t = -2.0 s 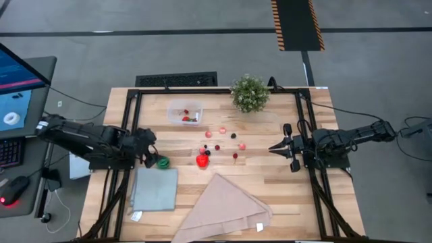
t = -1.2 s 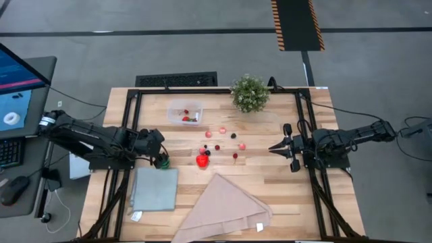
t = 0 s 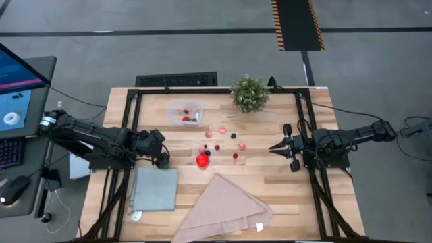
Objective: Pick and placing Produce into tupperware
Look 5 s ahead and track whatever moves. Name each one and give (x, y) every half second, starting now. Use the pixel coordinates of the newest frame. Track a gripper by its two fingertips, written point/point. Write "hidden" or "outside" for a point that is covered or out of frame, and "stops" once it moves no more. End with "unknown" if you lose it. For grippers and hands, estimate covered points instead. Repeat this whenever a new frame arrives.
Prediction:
green toy watermelon: (163, 162) (163, 162) (163, 163) hidden hidden hidden hidden (173, 139) (181, 114) (186, 109) (189, 111)
robot's left gripper: (160, 145)/(170, 156) (160, 144)/(169, 156) (157, 148)/(167, 160) (159, 154)/(169, 166) (160, 155)/(171, 167) (161, 157)/(169, 166) (162, 155)/(170, 164) (170, 134)/(179, 142) (176, 109)/(186, 114) (181, 107)/(191, 110) (179, 107)/(191, 109)

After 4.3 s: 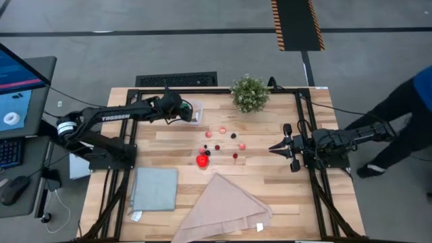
green toy watermelon: (185, 108) (188, 110) (191, 112) (194, 113) stops
red toy apple: (203, 161) (203, 161) (203, 161) (203, 161) (203, 160) (202, 159) (202, 159) (202, 158) (201, 157) (195, 142) (188, 125)
robot's left gripper: (180, 108)/(190, 111) (180, 106)/(191, 109) (183, 112)/(195, 116) (188, 138)/(202, 141) (194, 151)/(210, 154) (194, 157)/(210, 159) (194, 157)/(209, 159) (194, 157)/(209, 159) (196, 158)/(206, 159) (188, 146)/(199, 147) (176, 117)/(187, 117)

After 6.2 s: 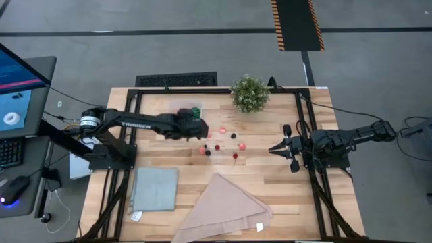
small pink peach: (202, 151) (202, 151) hidden hidden hidden hidden hidden (185, 119) stops
dark cherry: (207, 153) (208, 155) (209, 162) (211, 172) (210, 176) stops
robot's left gripper: (186, 124)/(200, 127) (192, 141)/(206, 145) (197, 148)/(209, 151) (199, 148)/(202, 149) (193, 139)/(197, 140) (184, 117)/(187, 118) (184, 116)/(194, 118) (194, 137)/(204, 140) (201, 143)/(209, 146) stops

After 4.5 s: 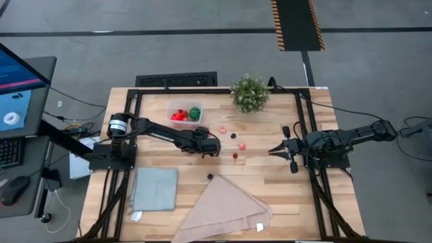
robot's left gripper: (202, 144)/(210, 146) (203, 145)/(207, 146) (204, 145)/(206, 146) (204, 145)/(204, 145) (204, 143)/(204, 143) (203, 144)/(210, 147) (203, 144)/(209, 147) (204, 145)/(207, 146) (203, 143)/(205, 143) (191, 132)/(192, 132) (186, 115)/(189, 115)

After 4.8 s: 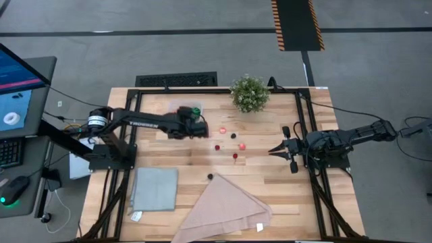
small pink peach: (208, 134) (208, 134) hidden hidden hidden hidden hidden (196, 122) hidden (184, 112) (184, 112)
robot's left gripper: (187, 120)/(188, 120) (188, 114)/(194, 116) (203, 132)/(209, 134) (205, 133)/(212, 137) (205, 132)/(211, 135) (207, 135)/(209, 136) (196, 127)/(198, 127) (182, 113)/(185, 114) (184, 114)/(193, 115) (200, 127)/(208, 132) (215, 140)/(217, 150)

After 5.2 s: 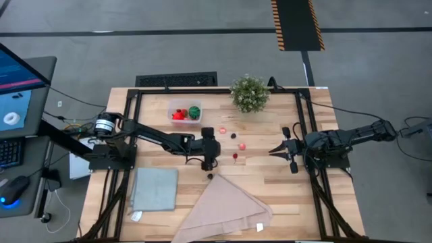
robot's left gripper: (220, 144)/(220, 154) (222, 146)/(220, 154) (223, 146)/(221, 154) (222, 147)/(221, 153) (224, 149)/(224, 149) (215, 146)/(217, 152) (209, 143)/(214, 150) (208, 144)/(212, 148) (210, 140)/(211, 141) (193, 114)/(194, 116) (194, 112)/(199, 116)

